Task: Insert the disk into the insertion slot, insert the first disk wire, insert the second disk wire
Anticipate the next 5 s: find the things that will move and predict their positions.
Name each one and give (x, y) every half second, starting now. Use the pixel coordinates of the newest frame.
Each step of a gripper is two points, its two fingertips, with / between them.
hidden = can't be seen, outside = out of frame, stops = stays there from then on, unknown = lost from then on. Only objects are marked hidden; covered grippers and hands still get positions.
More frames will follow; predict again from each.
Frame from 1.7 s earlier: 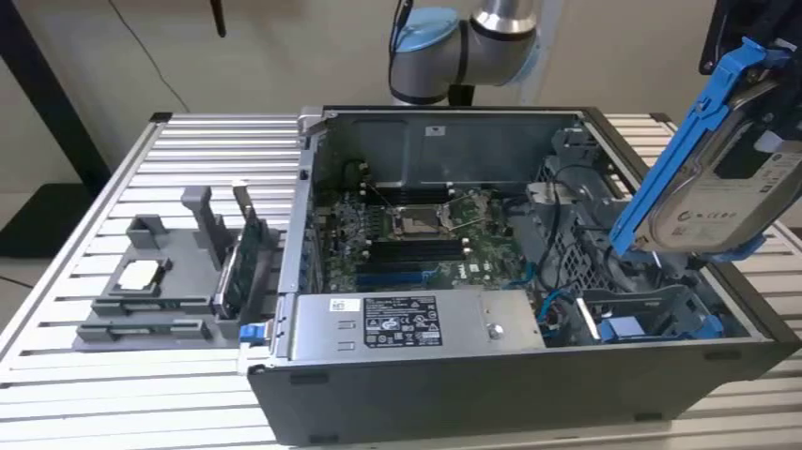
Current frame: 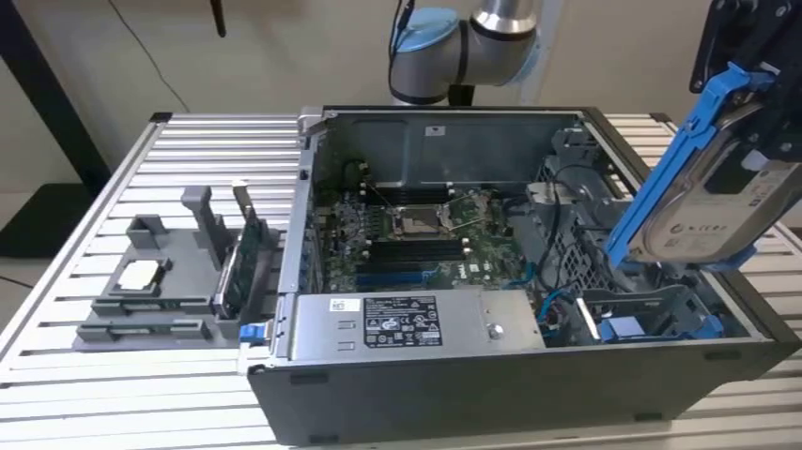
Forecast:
hard disk in blue caddy: (729, 179) (728, 181) (726, 184) (724, 187) (722, 189) (720, 193) (718, 197) (717, 199) stops
gripper: (698, 168)/(718, 188) (695, 171)/(716, 192) (695, 174)/(715, 194) (694, 175)/(714, 196) (692, 179)/(712, 199) (690, 182)/(709, 203) (689, 185)/(709, 205) (688, 188)/(707, 208) stops

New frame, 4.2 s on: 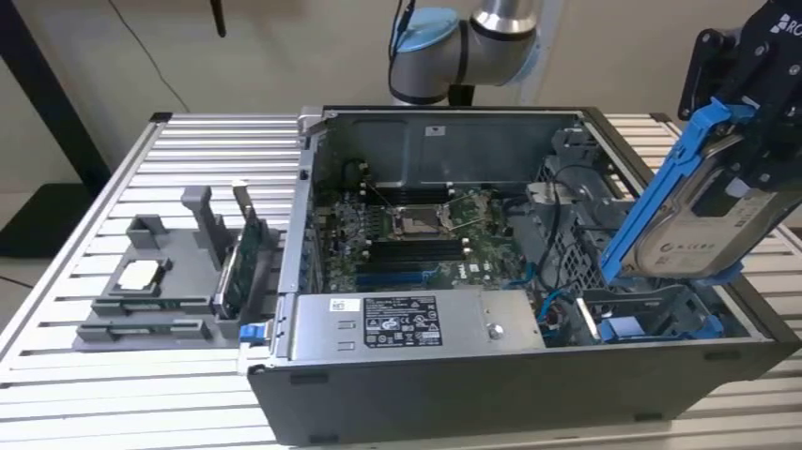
hard disk in blue caddy: (716, 201) (716, 202) (715, 204) (714, 205) (713, 208) (712, 211) (710, 213) (708, 216) (706, 219) stops
gripper: (686, 190)/(705, 210) (686, 191)/(705, 211) (686, 192)/(705, 213) (686, 194)/(705, 215) (686, 196)/(704, 216) (685, 197)/(703, 218) (684, 199)/(702, 220) (683, 202)/(701, 223) (681, 207)/(699, 227) stops

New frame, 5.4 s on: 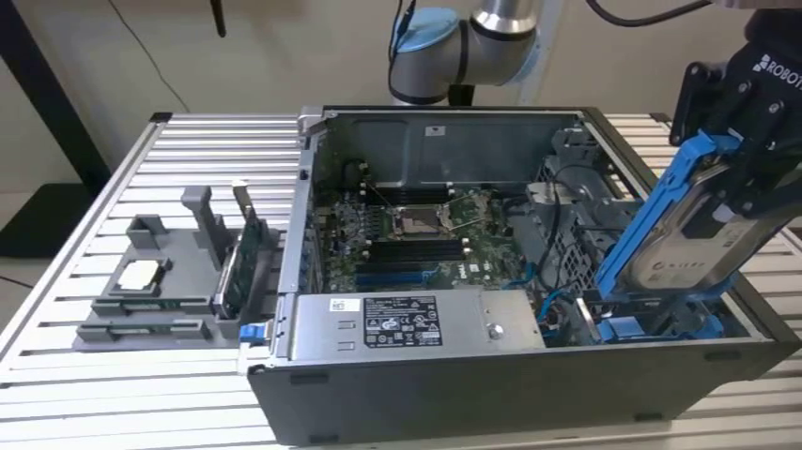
hard disk in blue caddy: (702, 225) (700, 227) (699, 229) (698, 231) (696, 233) (693, 237) (689, 241) (685, 244) (683, 248) stops
gripper: (677, 211)/(695, 232) (676, 214)/(693, 234) (674, 216)/(692, 236) (674, 217)/(691, 237) (673, 217)/(690, 238) (672, 219)/(689, 240) (669, 224)/(685, 245) (666, 228)/(682, 249) (664, 231)/(680, 252) stops

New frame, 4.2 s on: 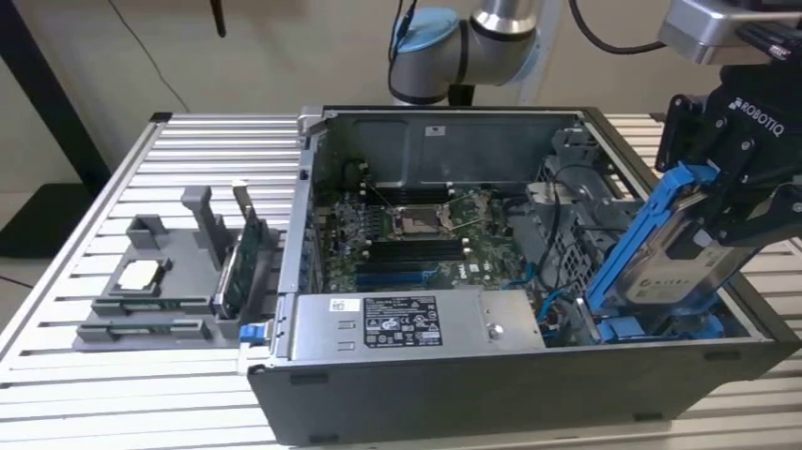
hard disk in blue caddy: (682, 249) (680, 251) (679, 252) (677, 254) (677, 255) (673, 257) (669, 261) (652, 287) (640, 309) (634, 319) (634, 319)
gripper: (663, 232)/(679, 253) (662, 234)/(678, 255) (661, 236)/(676, 257) (659, 238)/(674, 259) (658, 238)/(673, 258) (657, 238)/(671, 259) (652, 241)/(666, 262) (650, 243)/(664, 265) (655, 228)/(675, 256) (654, 223)/(673, 250) (648, 225)/(666, 253)

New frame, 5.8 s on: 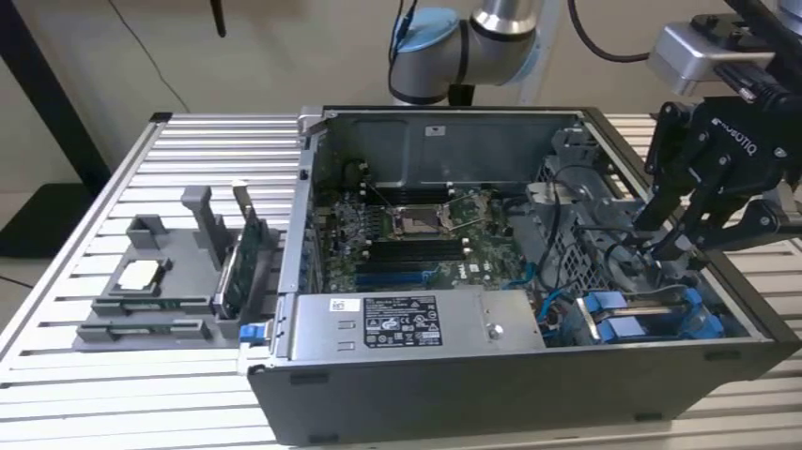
gripper: (646, 227)/(663, 255) (646, 224)/(663, 251) (644, 221)/(660, 249) (640, 224)/(656, 251) (636, 225)/(650, 253) (634, 224)/(648, 252) (633, 224)/(646, 252) (633, 225)/(645, 251) (635, 232)/(641, 243) stops

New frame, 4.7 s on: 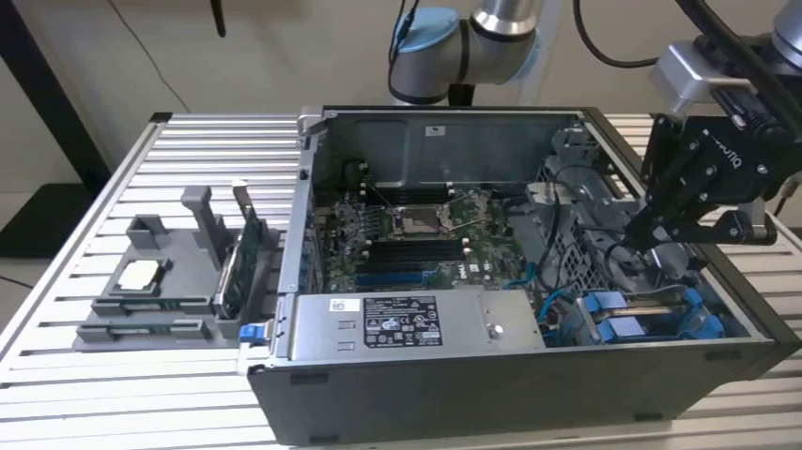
black disk wire: (610, 231) (614, 233) (618, 234) (625, 236) (628, 238) (629, 240) (629, 241) stops
gripper: (636, 234)/(640, 242) (643, 237)/(647, 245) (651, 243)/(656, 251) (661, 246)/(666, 254) (669, 250)/(675, 258) (670, 255)/(675, 263) (669, 256)/(675, 264) (669, 256)/(675, 264) (669, 257)/(674, 265) (665, 262)/(670, 270) (666, 266)/(671, 274)

